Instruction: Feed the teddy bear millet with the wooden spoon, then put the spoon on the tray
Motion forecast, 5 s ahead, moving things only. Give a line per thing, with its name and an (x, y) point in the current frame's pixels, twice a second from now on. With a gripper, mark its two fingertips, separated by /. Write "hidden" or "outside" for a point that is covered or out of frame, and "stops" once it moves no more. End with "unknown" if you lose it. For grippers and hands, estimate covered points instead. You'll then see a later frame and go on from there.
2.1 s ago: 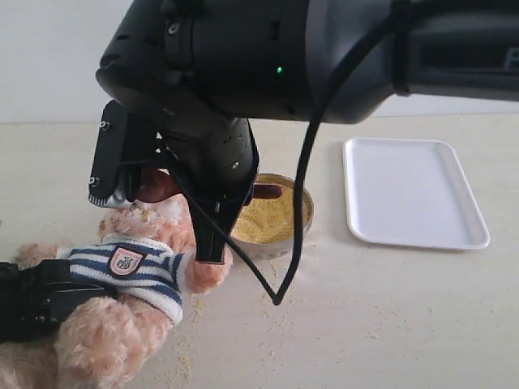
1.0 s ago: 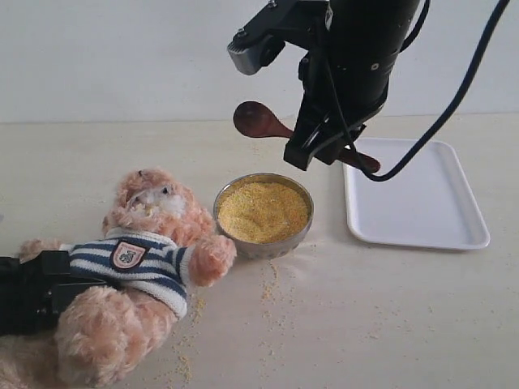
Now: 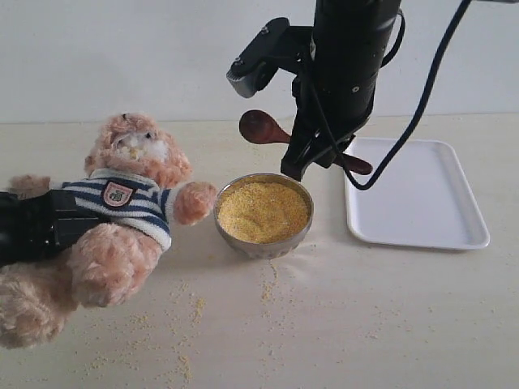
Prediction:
teddy bear in striped sweater: (104, 224) (124, 212) (126, 204) (125, 192) (125, 178) (126, 165) (126, 162) (126, 162) (126, 162) (126, 163) (125, 166)
dark red wooden spoon: (301, 144) (302, 170) (306, 176) (305, 189) (301, 204) (298, 220) (296, 228) (293, 232) (287, 234) (294, 222) (301, 205)
robot's left gripper: (103, 233)/(115, 225) (133, 219)/(143, 209) (136, 215)/(144, 202) (131, 194)/(139, 182) (133, 189)/(141, 176) (134, 176)/(142, 163) stops
robot's right gripper: (319, 162)/(325, 153) (318, 179)/(323, 170) (327, 189)/(331, 180) (323, 187)/(327, 178) (330, 218)/(333, 209) (316, 234)/(320, 225) (317, 241)/(323, 232) (296, 257)/(303, 249) (296, 257)/(303, 250) (304, 251)/(311, 244) (313, 225)/(320, 217)

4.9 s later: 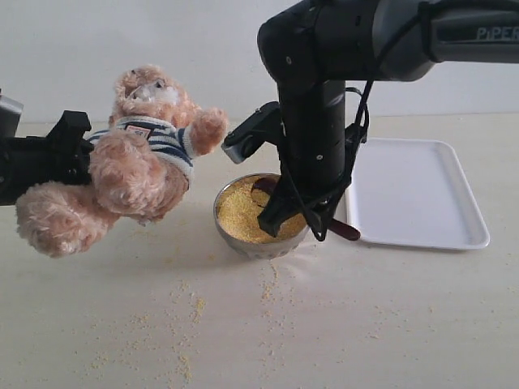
teddy bear in striped sweater: (126, 163) (121, 181) (116, 199) (111, 216) (112, 215) (112, 214) (113, 212) (115, 206) (115, 204) stops
dark red wooden spoon: (302, 209) (294, 189) (286, 170) (277, 150) (232, 145) (197, 162) (195, 154) (195, 151) (193, 142) (194, 137) (209, 142)
robot's left gripper: (134, 176)/(142, 163) (135, 175)/(143, 163) (140, 193)/(149, 183) (118, 222)/(130, 214) (121, 223)/(132, 215) (124, 223)/(135, 214) (124, 221)/(135, 212) (125, 214)/(135, 205) stops
robot's right gripper: (314, 228)/(321, 220) (305, 223)/(313, 216) (287, 201)/(296, 197) (284, 169)/(294, 166) (238, 164)/(250, 163) (200, 180)/(211, 180) (206, 175)/(215, 172) (210, 175)/(217, 167) (211, 160)/(217, 150) (231, 158)/(236, 147) (239, 160)/(244, 150)

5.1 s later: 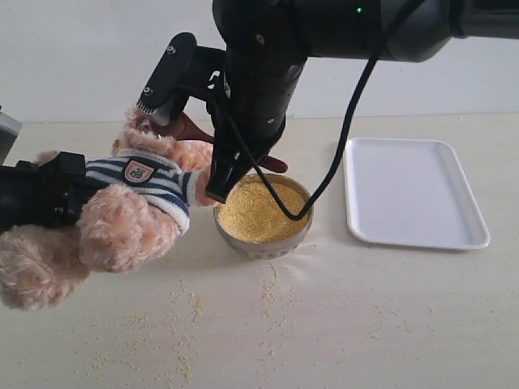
teddy bear in striped sweater: (114, 202) (114, 200) (114, 198) (114, 198) (115, 198) (115, 196) (113, 192) stops
dark red wooden spoon: (212, 143) (213, 145) (217, 155) (235, 149) (295, 129) (384, 91) (441, 121) (425, 153) (403, 178) (398, 183) (397, 185)
robot's left gripper: (125, 211)/(136, 201) (125, 208)/(136, 198) (125, 207)/(135, 197) (125, 204)/(135, 196) (125, 203)/(136, 197) (127, 200)/(138, 193) (122, 199)/(133, 192) stops
robot's right gripper: (239, 161)/(244, 150) (239, 165)/(246, 155) (230, 182)/(239, 174) (252, 176)/(262, 167) (298, 161)/(307, 152) (391, 90)/(403, 85) (456, 170)/(467, 167) (426, 169)/(436, 166) (404, 202)/(413, 200) (399, 198)/(408, 196) (399, 206)/(408, 204)

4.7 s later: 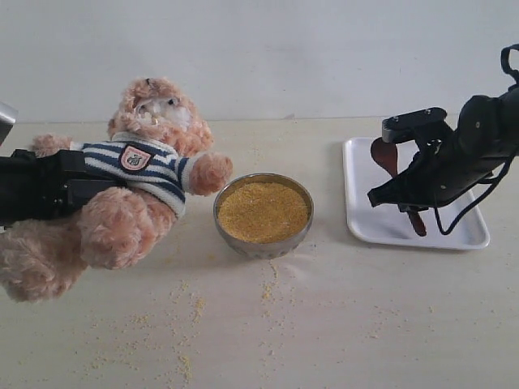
teddy bear in striped sweater: (113, 189) (113, 189) (113, 189) (111, 191) (111, 196) (110, 202) (106, 207) (103, 213) (113, 228) (123, 234) (131, 234)
dark red wooden spoon: (397, 185) (397, 185) (389, 193) stops
robot's left gripper: (122, 195)/(133, 188) (122, 195)/(133, 188) (123, 195)/(133, 188) (121, 195)/(132, 188) (120, 198)/(131, 194) (110, 203)/(122, 199) (105, 213)/(118, 210) (104, 213)/(117, 211) (112, 243)/(125, 238) (111, 243)/(128, 237) (94, 248)/(147, 231)
robot's right gripper: (399, 206)/(408, 204) (398, 207)/(407, 205) (393, 208)/(413, 204) (399, 184)/(420, 180) (440, 121)/(441, 120) outside outside outside stops

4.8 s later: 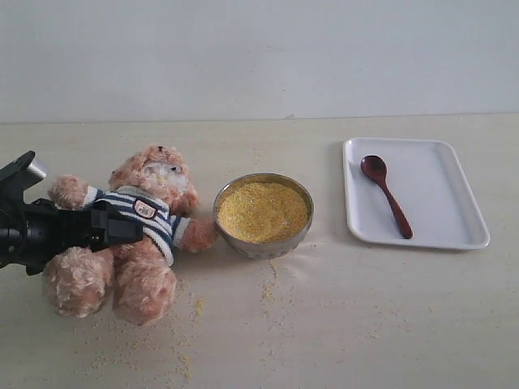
robot's left gripper: (95, 249)/(146, 230) (88, 230)/(141, 213) outside/(46, 85) outside outside outside outside outside outside outside outside

